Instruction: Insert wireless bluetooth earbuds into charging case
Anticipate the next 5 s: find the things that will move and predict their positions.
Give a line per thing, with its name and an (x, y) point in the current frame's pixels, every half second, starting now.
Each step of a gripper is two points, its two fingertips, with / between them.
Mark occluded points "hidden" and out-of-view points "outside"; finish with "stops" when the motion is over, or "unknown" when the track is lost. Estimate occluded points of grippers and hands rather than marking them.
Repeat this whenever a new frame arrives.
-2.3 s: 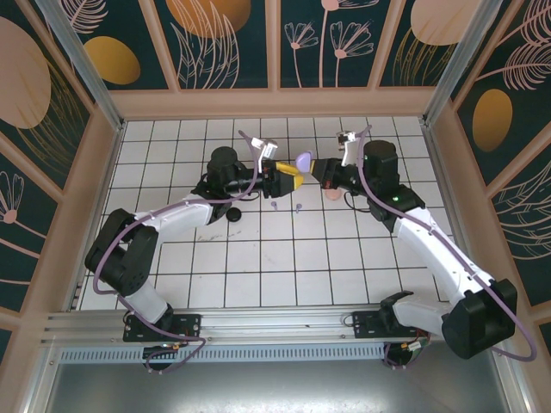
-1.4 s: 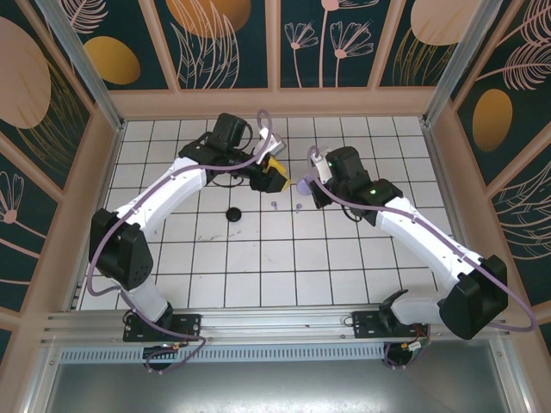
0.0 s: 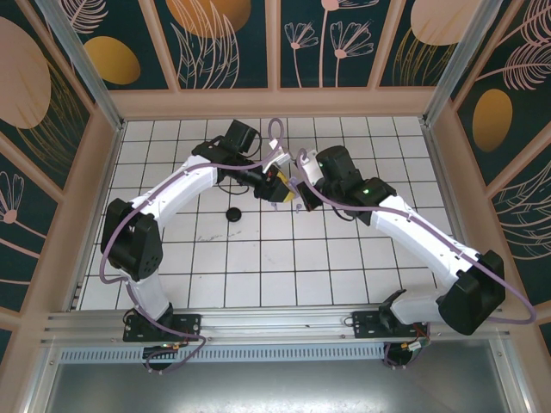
purple charging case: (293, 187) (282, 177) (272, 167) (252, 156) (231, 146) (226, 143) (225, 142) (225, 142) (227, 143) (233, 153) (247, 167)
robot's left gripper: (292, 190)/(295, 196) (293, 191)/(294, 194) (290, 190)/(291, 193) (254, 158)/(258, 161) (233, 147)/(237, 149) (230, 145)/(234, 148) (229, 145)/(234, 147) (229, 145)/(234, 148) (231, 147)/(235, 149) (238, 152)/(242, 156) (240, 166)/(244, 170)
robot's right gripper: (300, 185)/(300, 185) (299, 183)/(299, 183) (301, 180)/(313, 172) (304, 188)/(317, 185) (276, 199)/(288, 196) (271, 203)/(282, 200) (270, 204)/(279, 201) (270, 204)/(279, 201) (272, 202)/(275, 201) (277, 177)/(280, 177) (294, 151)/(297, 151)

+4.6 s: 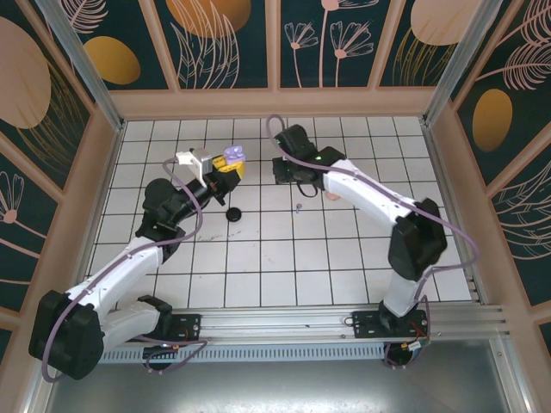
purple charging case: (234, 156) (250, 170) (262, 176) (267, 171) (269, 169) (271, 170) (273, 170) (273, 169) (271, 168) (261, 169) (251, 174)
purple earbud: hidden hidden hidden (272, 165) (272, 164) (270, 164) (270, 166) (271, 167) (269, 166) (260, 168) (249, 173)
robot's left gripper: (238, 157)/(242, 161) (246, 170)/(250, 175) (269, 174)/(273, 179) (273, 170)/(276, 176) (276, 171)/(279, 177) (277, 172)/(280, 178) (279, 172)/(281, 178) (279, 172)/(282, 178) (276, 167)/(279, 173) (265, 171)/(269, 176) (254, 176)/(258, 181)
robot's right gripper: (281, 168)/(283, 168) (295, 148)/(298, 147) (281, 162)/(284, 160) (272, 167)/(275, 165) (273, 163)/(276, 161) (272, 163)/(275, 161) (273, 165)/(275, 163) (269, 170)/(272, 168) (274, 162)/(294, 151) (310, 152)/(330, 153) (302, 194)/(316, 197)

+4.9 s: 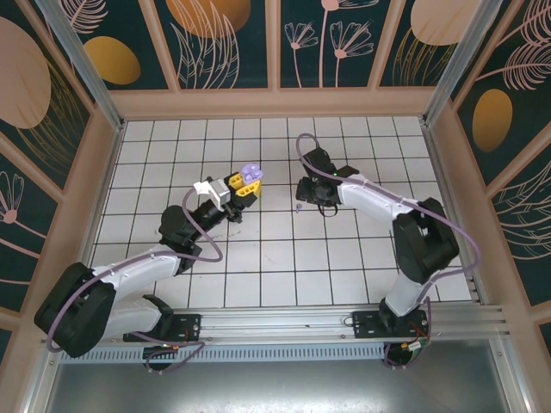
robot's right gripper: (303, 193)/(318, 195) (296, 197)/(308, 199) (295, 202)/(305, 204) (295, 203)/(303, 204) (297, 203)/(303, 204) (295, 203)/(303, 205) (295, 204)/(303, 205) (294, 205)/(303, 206) (297, 205)/(302, 206) (298, 201)/(302, 201) (303, 163)/(308, 164)

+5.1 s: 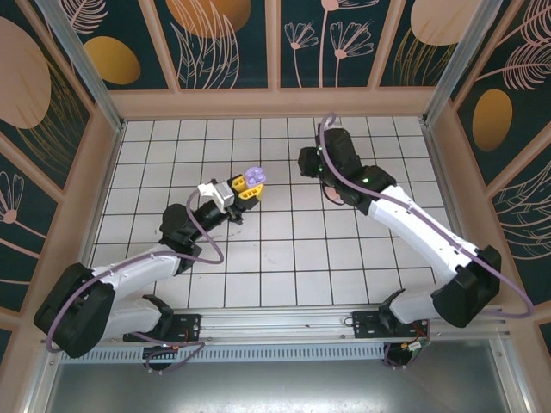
purple charging case: (254, 177) (264, 172) (265, 169) (266, 168) (266, 168) (267, 168) (266, 168) (266, 168) hidden (268, 168) (270, 171)
purple earbud: (252, 176) (263, 170) (264, 168) (264, 166) (264, 166) (264, 166) (263, 166) hidden hidden (266, 167) (268, 170)
robot's left gripper: (258, 178)/(262, 183) (269, 174)/(272, 179) (271, 169)/(274, 175) (271, 169)/(275, 175) (272, 169)/(275, 175) (272, 169)/(275, 175) (271, 169)/(274, 174) (270, 169)/(274, 174) (270, 168)/(273, 173) (272, 170)/(275, 175) (274, 174)/(277, 180)
robot's right gripper: (304, 153)/(309, 153) (280, 148)/(286, 146) (275, 152)/(281, 150) (275, 153)/(281, 152) (271, 155)/(278, 154) (270, 157)/(276, 156) (270, 157)/(275, 156) (267, 160)/(273, 159) (263, 158)/(282, 157) (264, 145)/(287, 145) (279, 125)/(281, 125)

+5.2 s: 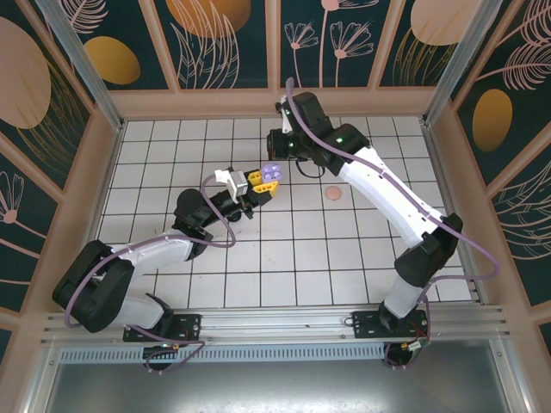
purple charging case: (271, 173) (275, 175) (275, 175) (278, 174) (280, 181) (280, 175) (284, 192) (285, 200) (291, 200) stops
robot's left gripper: (275, 175)/(278, 181) (279, 177)/(282, 182) (280, 176)/(282, 182) (282, 176)/(284, 181) (285, 179)/(287, 184) (282, 174)/(285, 178) (286, 195)/(290, 195) (288, 203)/(291, 202) (286, 203)/(295, 198) (267, 191)/(289, 185) (210, 156)/(243, 157)
robot's right gripper: (271, 142)/(271, 142) (291, 174)/(291, 174) (309, 142)/(309, 142) (280, 152)/(280, 152) (281, 165)/(281, 165) (320, 166)/(330, 167) (319, 189)/(333, 192) (320, 191)/(334, 195) (320, 191)/(334, 195) (323, 184)/(350, 191) (368, 164)/(400, 176)

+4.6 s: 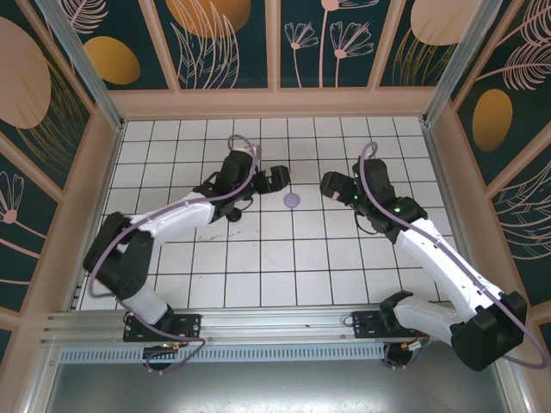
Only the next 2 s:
robot's left gripper: (262, 176)/(287, 172) (195, 167)/(229, 169) (143, 191)/(178, 185) (150, 195)/(183, 192) (148, 183)/(179, 179)
robot's right gripper: (328, 181)/(358, 188) (378, 165)/(410, 179) (396, 185)/(425, 200) (385, 186)/(415, 196) (381, 185)/(411, 191)

